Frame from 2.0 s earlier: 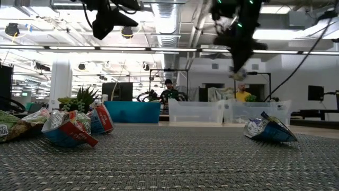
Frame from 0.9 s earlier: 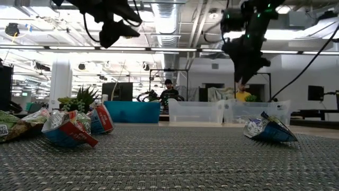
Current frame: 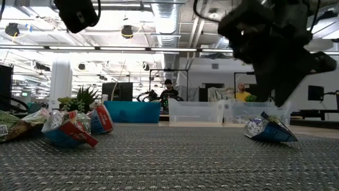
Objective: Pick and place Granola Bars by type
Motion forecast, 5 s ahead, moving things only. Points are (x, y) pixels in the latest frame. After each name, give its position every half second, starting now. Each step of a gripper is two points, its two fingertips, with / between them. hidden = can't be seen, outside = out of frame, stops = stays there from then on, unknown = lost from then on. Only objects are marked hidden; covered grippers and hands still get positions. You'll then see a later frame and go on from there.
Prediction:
dark blue granola bar: (269, 129) (262, 133) (226, 118) (233, 90) (242, 78) (248, 97) (249, 115) stops
red and blue granola bar: (95, 120) (95, 120) (84, 121) stops
green, red and blue granola bar: (19, 125) (19, 125) (11, 124) stops
red and blue granola bar: (68, 129) (68, 129) (51, 129) stops
robot's left gripper: (89, 4)/outside (83, 4)/outside (85, 3)/outside (127, 7)/outside (137, 35)/(142, 25) (134, 43)/(139, 34) (126, 39)/(130, 28) (39, 60)/(31, 52) outside outside outside
robot's right gripper: (263, 100)/(276, 106) (254, 131)/(268, 135) (221, 117)/(223, 118) (222, 70)/(222, 71) (242, 72)/(242, 72) (244, 86)/(246, 86) (216, 54)/(220, 58) (210, 23)/(212, 33) (213, 21)/(215, 32) (218, 10)/(216, 22) (217, 10)/(215, 22)

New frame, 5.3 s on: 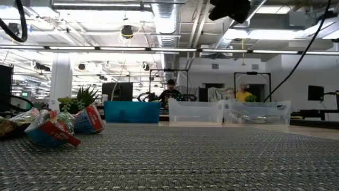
red and blue granola bar: hidden hidden hidden (25, 32) (115, 38) (180, 51) (185, 65) (190, 91) (194, 118) stops
robot's left gripper: outside outside outside outside (143, 28)/(143, 28) (190, 45)/(190, 45) (181, 60)/(181, 60) (184, 71)/(185, 71) (187, 69)/(191, 64) (167, 41)/(168, 35) (103, 42)/(104, 36)
robot's right gripper: (213, 5)/(211, 18) (211, 4)/(210, 17) (212, 4)/(210, 17) outside outside (217, 21)/(219, 26) (214, 59)/(219, 62) (209, 54)/(214, 57) (208, 53)/(212, 57) (222, 23)/(221, 31) (246, 9)/(241, 20)

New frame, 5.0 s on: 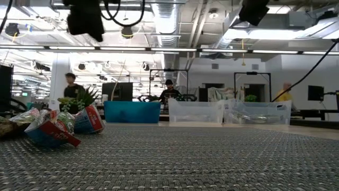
red and blue granola bar: (84, 121) (84, 121) (84, 121) (96, 112) (112, 100) (177, 71) (186, 84) (197, 113) (196, 116) stops
robot's left gripper: (103, 42)/(104, 36) (75, 85)/(70, 83) (87, 109)/(75, 110) (85, 120)/(74, 122) (130, 94)/(130, 94) (187, 61)/(187, 61) (190, 71)/(190, 71) (187, 76)/(193, 72) (175, 56)/(180, 50) (124, 37)/(133, 32) (19, 60)/(42, 58)
robot's right gripper: (246, 9)/(241, 20) outside/(252, 12) outside/(254, 11) outside/(254, 11) outside/(247, 0) (227, 20)/(228, 25) (226, 47)/(230, 49) (224, 47)/(229, 49) (226, 43)/(229, 46) (229, 39)/(232, 43) (232, 34)/(234, 38)

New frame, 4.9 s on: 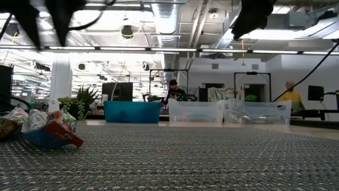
green, red and blue granola bar: (7, 124) (7, 124) (8, 125) (10, 125) (90, 71) (154, 47) (178, 62) (187, 86) (196, 111) (198, 116) (198, 116)
red and blue granola bar: (51, 129) (51, 129) (52, 129) (53, 129) (65, 129) stops
robot's left gripper: (40, 50)/(59, 48) (4, 99)/(28, 98) outside/(23, 121) (19, 122)/(21, 122) (102, 62)/(102, 62) (157, 42)/(157, 42) (180, 62)/(180, 62) (188, 82)/(190, 82) (186, 76)/(192, 72) (161, 47)/(167, 42) (102, 62)/(113, 56)
robot's right gripper: (233, 35)/(234, 39) (231, 33)/(233, 37) (231, 32)/(233, 37) (230, 31)/(232, 36) outside/(226, 5) (211, 15)/(212, 22) (223, 46)/(226, 48) (227, 52)/(230, 53) (223, 49)/(227, 52) (228, 20)/(227, 26) outside/(265, 3)

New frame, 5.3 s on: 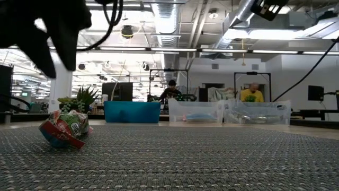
red and blue granola bar: (65, 129) (65, 129) (82, 131) (139, 100) (181, 63) (189, 80) (194, 104) (198, 113) stops
robot's left gripper: (57, 77)/(71, 71) (42, 123)/(75, 117) (68, 135)/(90, 130) (134, 99)/(134, 99) (188, 54)/(188, 54) (189, 73)/(189, 73) (187, 82)/(190, 81) (196, 69)/(200, 63) (205, 19)/(209, 9) outside outside
robot's right gripper: outside/(268, 3) outside/(265, 0) outside/(263, 2) outside/(247, 8) (224, 29)/(225, 33) (225, 45)/(228, 47) (227, 48)/(230, 50) (227, 40)/(229, 43) (261, 19)/(259, 27) (283, 5)/(276, 14) (286, 15)/(277, 23)

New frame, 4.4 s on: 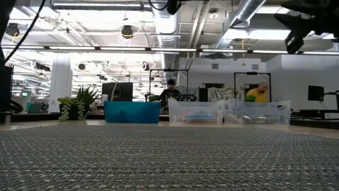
robot's left gripper: outside outside outside outside (53, 31)/(32, 7) (40, 29)/(14, 7) (51, 25)/(28, 6) (59, 27)/(42, 12) (61, 30)/(44, 15) stops
robot's right gripper: (282, 5)/(275, 14) (286, 11)/(278, 19) (280, 37)/(274, 44) stops

